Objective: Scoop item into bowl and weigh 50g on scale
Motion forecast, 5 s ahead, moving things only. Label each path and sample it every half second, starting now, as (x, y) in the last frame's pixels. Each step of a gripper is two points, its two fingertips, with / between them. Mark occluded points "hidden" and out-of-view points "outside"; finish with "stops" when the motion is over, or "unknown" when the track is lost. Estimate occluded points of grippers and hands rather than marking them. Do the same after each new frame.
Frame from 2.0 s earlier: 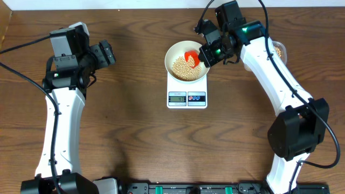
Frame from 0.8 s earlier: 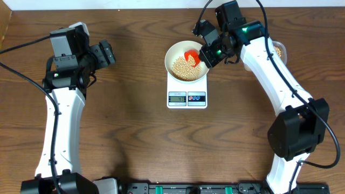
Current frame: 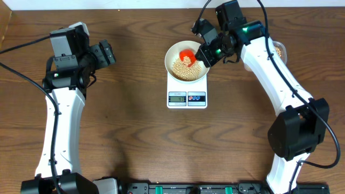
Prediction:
red plastic scoop: (189, 58) (189, 53) (188, 53) (196, 40) (219, 16) (232, 5) (223, 15) (213, 26) (204, 37) (200, 47) (197, 52)
robot's right gripper: (197, 56)/(197, 56) (200, 52)/(200, 52) (200, 51)/(200, 51) (210, 39)/(210, 39) (238, 17)/(238, 17) (249, 8)/(249, 8) (248, 7)/(248, 7) (230, 24)/(230, 24) (219, 37)/(219, 37) (212, 46)/(212, 46) (207, 51)/(207, 51)

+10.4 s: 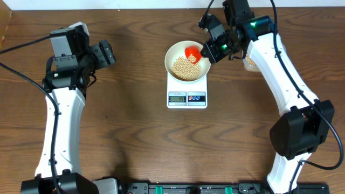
red plastic scoop: (194, 54) (195, 54) (196, 47) (201, 40) (206, 37) (246, 37) (269, 41) (264, 48) (260, 45) hidden hidden
robot's right gripper: (203, 53)/(203, 53) (204, 53)/(204, 53) (208, 45)/(208, 45) (219, 37)/(219, 37) (221, 36)/(221, 36) (268, 35)/(268, 35) (283, 44)/(283, 44) (270, 49)/(270, 49) (274, 43)/(274, 43) (266, 42)/(266, 42) (272, 42)/(272, 42)

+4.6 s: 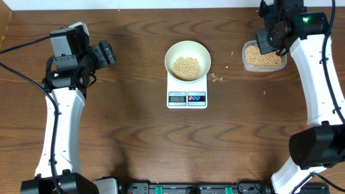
red plastic scoop: hidden hidden hidden (263, 41) (252, 29) (193, 35) (192, 43) (192, 49) (191, 53) (190, 56) (190, 59)
robot's right gripper: (268, 42)/(268, 42) (271, 42)/(271, 42) (269, 42)/(269, 42) (267, 42)/(267, 42) (256, 30)/(256, 30) (201, 36)/(201, 36) (199, 41)/(199, 41) (200, 48)/(200, 48) (197, 54)/(197, 54) (196, 55)/(196, 55) (196, 58)/(196, 58)

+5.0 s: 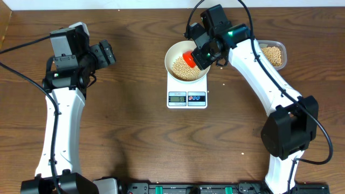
red plastic scoop: (190, 59) (190, 60) (188, 61) (185, 62) (184, 62) (185, 60) (188, 57) (190, 54) (189, 52) (197, 45) (195, 52)
robot's right gripper: (196, 58)/(196, 58) (196, 60)/(196, 60) (194, 61)/(194, 61) (191, 62)/(191, 62) (190, 62)/(190, 62) (188, 62)/(188, 62) (186, 63)/(186, 63) (200, 52)/(200, 52) (201, 50)/(201, 50) (210, 44)/(210, 44) (209, 48)/(209, 48)

